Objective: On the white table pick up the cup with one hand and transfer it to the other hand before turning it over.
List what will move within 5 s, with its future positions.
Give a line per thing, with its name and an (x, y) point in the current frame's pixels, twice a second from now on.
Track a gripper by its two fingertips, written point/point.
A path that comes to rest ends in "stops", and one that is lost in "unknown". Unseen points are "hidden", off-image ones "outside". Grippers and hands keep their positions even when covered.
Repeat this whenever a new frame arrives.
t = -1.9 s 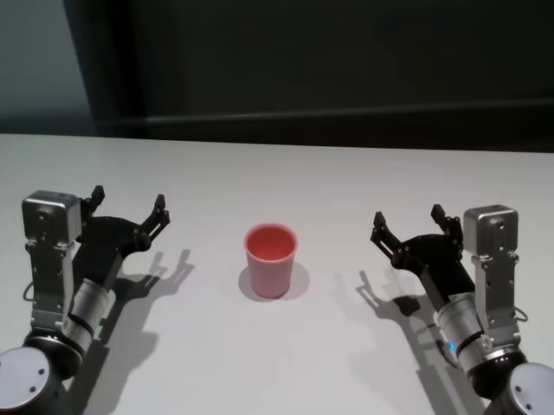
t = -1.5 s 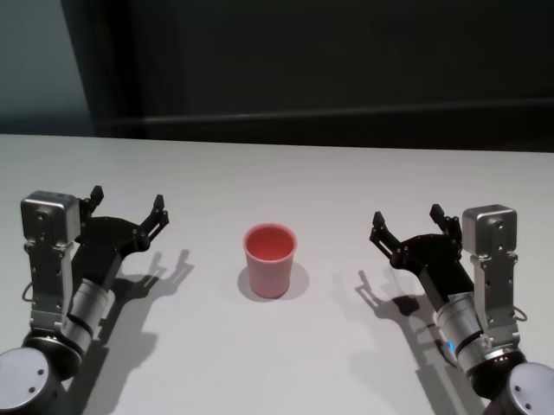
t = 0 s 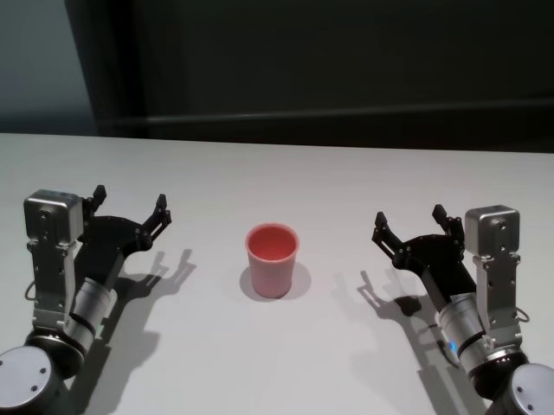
robot's left gripper: (101, 190)/(158, 198) (101, 190)/(158, 198) (101, 190)/(158, 198) (101, 190)/(158, 198) (102, 189)/(158, 198) (103, 182)/(158, 197) (110, 164)/(163, 191) (133, 139)/(177, 185) (172, 144)/(195, 203) (198, 156)/(202, 220) (215, 172)/(200, 233)

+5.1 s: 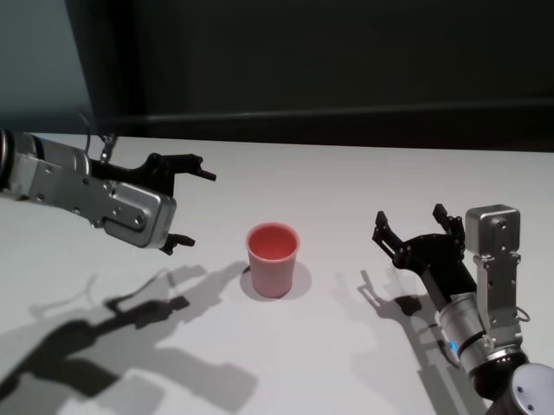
robot's left gripper: (218, 176)/(200, 236) (243, 196)/(214, 251) (268, 219)/(230, 268) (278, 231)/(235, 273) (282, 234)/(238, 273) (282, 239)/(237, 276) (278, 244)/(234, 279) stops

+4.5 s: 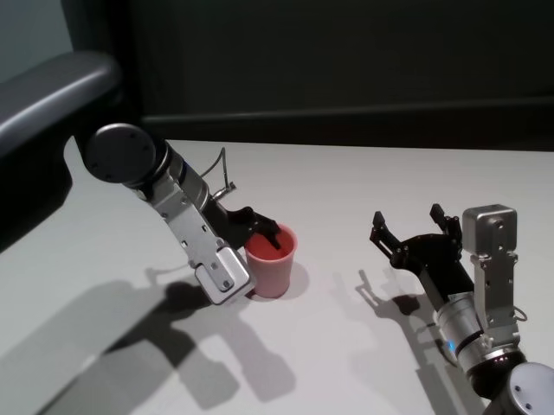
pink plastic cup: (271, 260) (271, 260) (271, 260) (271, 260) (271, 256) (270, 251) (272, 239) (278, 209) (281, 170) (301, 121) (328, 94)
robot's left gripper: (281, 246)/(237, 280) (281, 245)/(237, 280) (279, 248)/(240, 278) (272, 254)/(247, 273) (263, 259)/(253, 266) (259, 260)/(256, 263) (264, 255)/(261, 258) (272, 231)/(269, 234) (277, 185)/(276, 189) (300, 139)/(301, 144) (325, 116)/(326, 120)

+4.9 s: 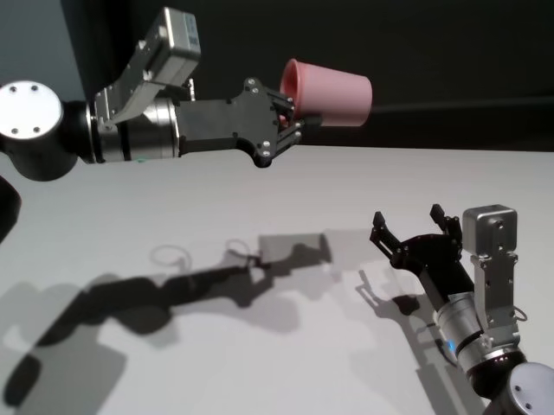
pink plastic cup: (325, 94) (337, 94) (338, 102) (341, 90) (343, 77) (346, 73) stops
robot's left gripper: (321, 118)/(322, 123) (332, 116)/(334, 120) (333, 114)/(334, 117) (335, 93)/(336, 97) (338, 85)/(340, 89) (341, 92)/(343, 95) stops
robot's right gripper: (380, 213)/(434, 207) (380, 213)/(434, 207) (380, 213)/(434, 207) (380, 213)/(434, 207) (380, 213)/(434, 207) (380, 213)/(434, 207) (380, 213)/(434, 207) (380, 213)/(434, 207) (387, 201)/(439, 203) (414, 175)/(456, 189) (450, 154)/(477, 178)

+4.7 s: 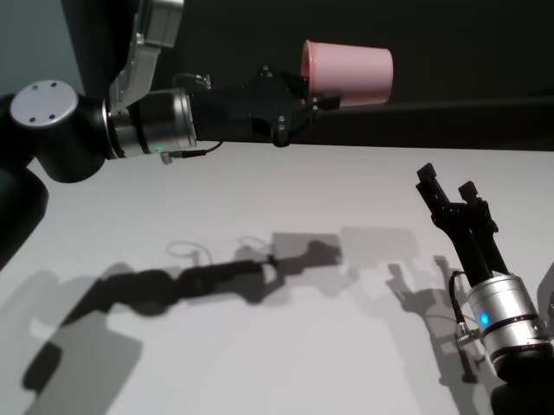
robot's right gripper: (428, 166)/(464, 184) (465, 147)/(484, 174) (483, 127)/(490, 158) (468, 102)/(470, 130) (446, 79)/(444, 105) (422, 71)/(419, 95) (409, 68)/(405, 91) (402, 64)/(396, 85) (388, 55)/(381, 76) (379, 48)/(370, 70) (376, 47)/(367, 68)

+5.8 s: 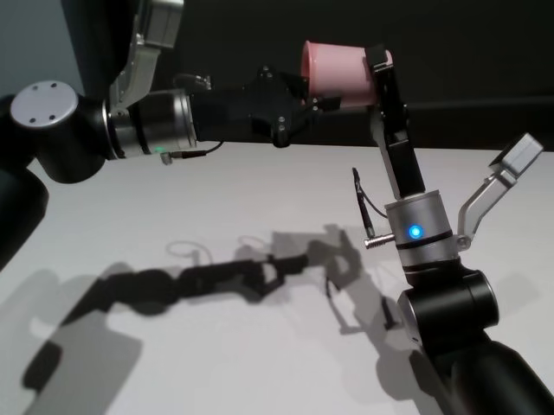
robot's left gripper: (342, 93)/(343, 97) (342, 93)/(343, 97) (342, 93)/(343, 97) (342, 93)/(343, 97) (343, 88)/(348, 101) (343, 79)/(353, 110) (339, 72)/(355, 119) (337, 72)/(354, 124) (321, 76)/(339, 128) (283, 85)/(306, 133) (232, 100)/(264, 141)

